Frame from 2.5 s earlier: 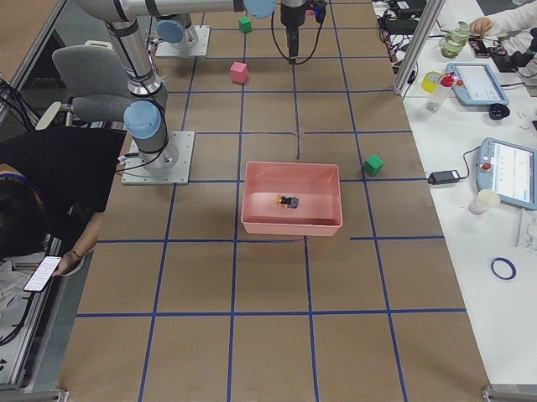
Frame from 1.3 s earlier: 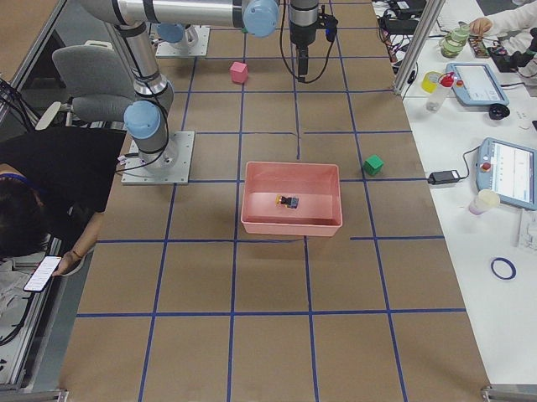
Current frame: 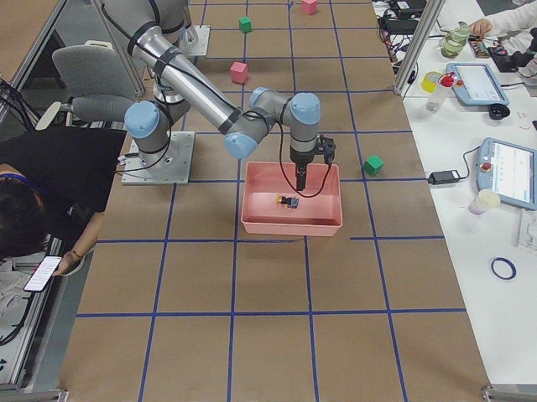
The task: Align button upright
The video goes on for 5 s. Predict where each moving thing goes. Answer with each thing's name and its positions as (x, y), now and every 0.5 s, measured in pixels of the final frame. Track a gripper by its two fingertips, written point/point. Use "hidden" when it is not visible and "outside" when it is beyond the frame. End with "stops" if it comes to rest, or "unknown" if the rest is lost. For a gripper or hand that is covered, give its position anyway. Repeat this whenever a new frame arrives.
robot's right gripper: (300, 170)/(300, 190) (299, 177)/(298, 197) (297, 183)/(296, 203) (302, 184)/(301, 204) (304, 184)/(303, 204) (303, 185)/(302, 205) (299, 186)/(299, 206) (294, 186)/(293, 206) (293, 186)/(293, 205) (293, 187)/(292, 205) (292, 190)/(292, 203)

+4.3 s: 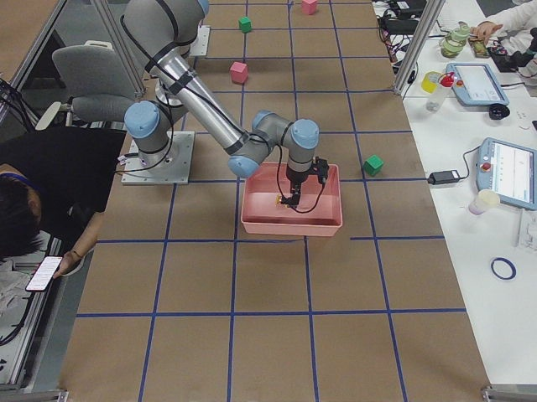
robot's right gripper: (293, 186)/(293, 205) (293, 189)/(292, 204) (292, 194)/(291, 198) (293, 195)/(293, 196) (296, 195)/(296, 197) stops

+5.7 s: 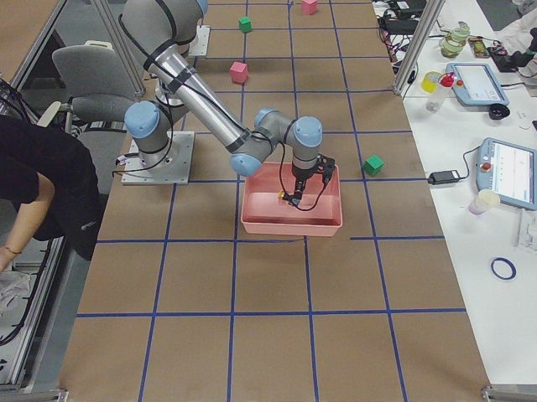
black push button with yellow cap: (289, 199) (288, 199) (288, 199) (288, 198) (288, 198) (289, 198) (289, 198) (289, 198) (291, 195) (295, 185) (305, 136)
robot's right gripper: (302, 184)/(298, 199) (302, 185)/(298, 200) (300, 187)/(297, 203) (299, 189)/(296, 205) (296, 190)/(293, 206) (295, 192)/(291, 208) (293, 196)/(290, 207) (292, 197)/(291, 206) (295, 194)/(293, 203) (306, 167)/(306, 177) (312, 122)/(315, 131)

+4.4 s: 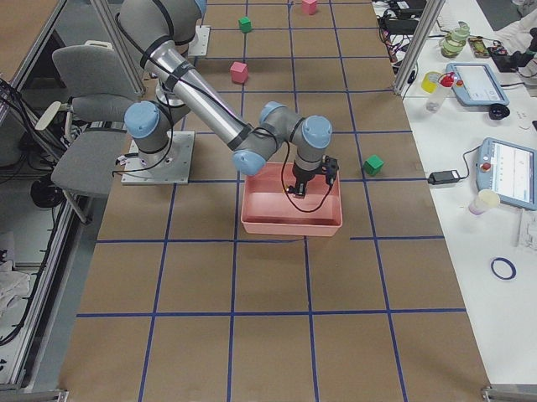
black push button with yellow cap: (294, 190) (304, 141) (308, 106) (300, 96) (291, 86) (287, 82) (285, 84) stops
robot's right gripper: (305, 172)/(304, 181) (312, 127)/(314, 136) (312, 90)/(316, 97) (303, 74)/(306, 81) (294, 76)/(296, 82) (289, 80)/(291, 86) (286, 83)/(288, 89) (285, 84)/(288, 89) (286, 78)/(290, 87) (292, 71)/(297, 83) (294, 65)/(299, 81)

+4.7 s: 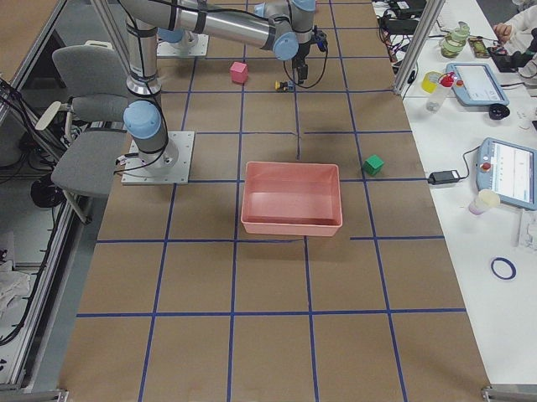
robot's left gripper: outside outside/(286, 7) (282, 23)/(284, 34) (280, 42)/(284, 53) (282, 52)/(288, 61) (281, 63)/(287, 73) (279, 75)/(284, 86) (280, 81)/(283, 93) (282, 82)/(283, 93) (284, 84)/(285, 88) (286, 80)/(287, 84)
robot's right gripper: (295, 70)/(300, 85) (292, 51)/(297, 68) (291, 37)/(296, 54) (292, 44)/(297, 61) stops

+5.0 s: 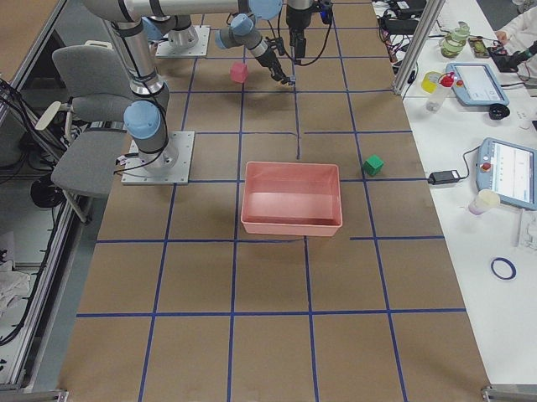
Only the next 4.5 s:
black push button with yellow cap: (287, 80) (284, 74) (282, 69) (286, 73) (290, 78) (292, 80) stops
robot's left gripper: (286, 79)/(287, 84) (287, 70)/(288, 74) (282, 69)/(286, 72) (286, 76)/(292, 78) (290, 79)/(296, 80) (290, 81)/(296, 83) (290, 78)/(303, 81) (295, 60)/(313, 63) (284, 22)/(296, 29) outside

